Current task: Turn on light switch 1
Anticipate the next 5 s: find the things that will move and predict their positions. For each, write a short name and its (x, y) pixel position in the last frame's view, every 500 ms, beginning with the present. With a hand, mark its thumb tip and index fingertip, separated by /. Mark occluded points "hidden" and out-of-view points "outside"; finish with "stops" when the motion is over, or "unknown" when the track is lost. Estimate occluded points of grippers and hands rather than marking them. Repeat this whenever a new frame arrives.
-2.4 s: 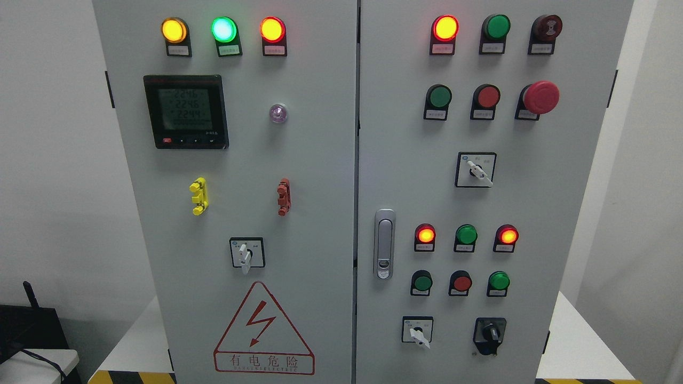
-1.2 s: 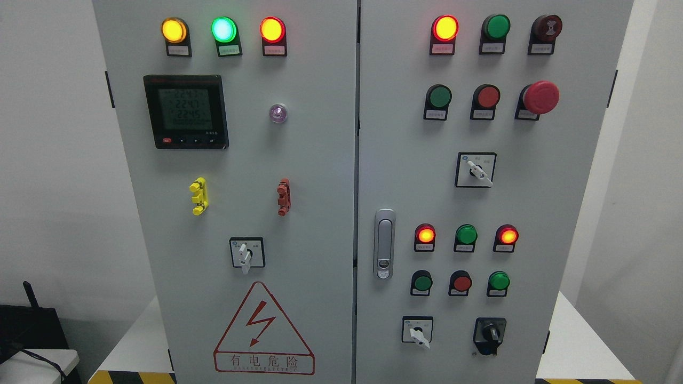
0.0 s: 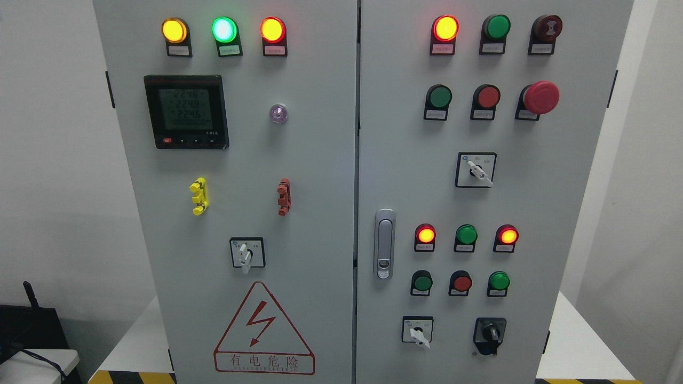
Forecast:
grey robot hand: outside outside outside outside outside outside outside outside (217, 348)/(215, 341) (239, 338)/(229, 338) (244, 324)/(235, 330)

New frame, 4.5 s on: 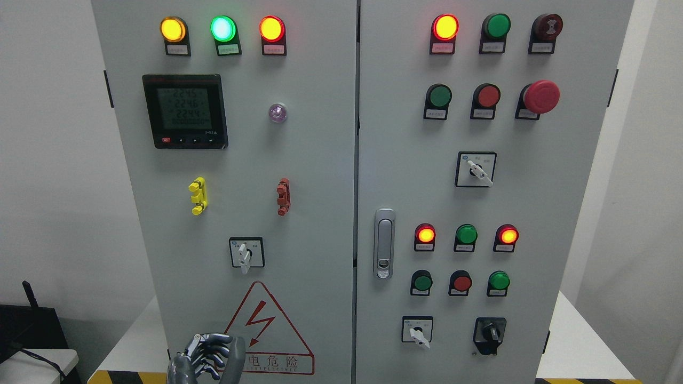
grey robot hand: (239, 338)/(229, 338) (244, 324)/(235, 330) (252, 308)/(243, 316) (257, 295)/(247, 305) (259, 282)/(250, 294) (255, 274)/(245, 286) (256, 268)/(243, 281) (256, 265)/(242, 277) (254, 259)/(241, 273) (252, 253)/(240, 268) (254, 252)/(241, 267)

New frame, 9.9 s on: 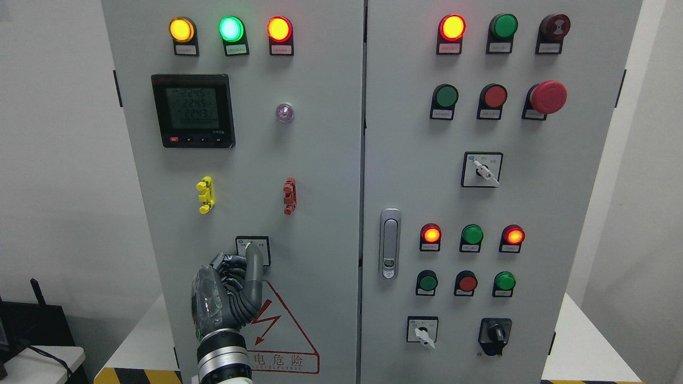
grey robot hand: (252, 244)/(246, 261) (254, 245)/(248, 261) (252, 245)/(248, 261) (251, 244)/(247, 261) (251, 245)/(245, 259) (249, 245)/(243, 258) (246, 244)/(242, 257) (246, 244)/(241, 257) (246, 243)/(239, 258) (244, 248)/(235, 263) (238, 262)/(244, 278)

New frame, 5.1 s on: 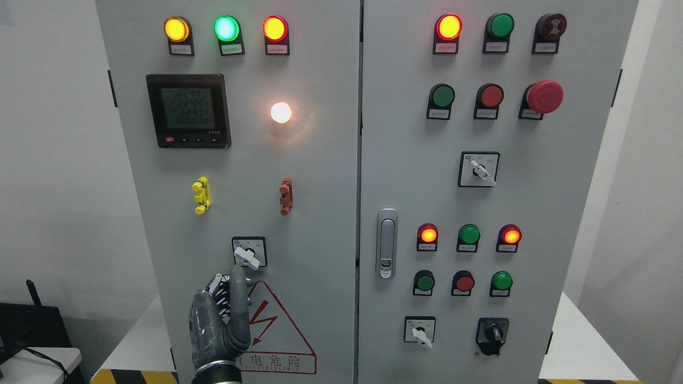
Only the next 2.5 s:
grey robot hand: (237, 266)/(248, 282) (204, 348)/(235, 345) outside outside outside outside

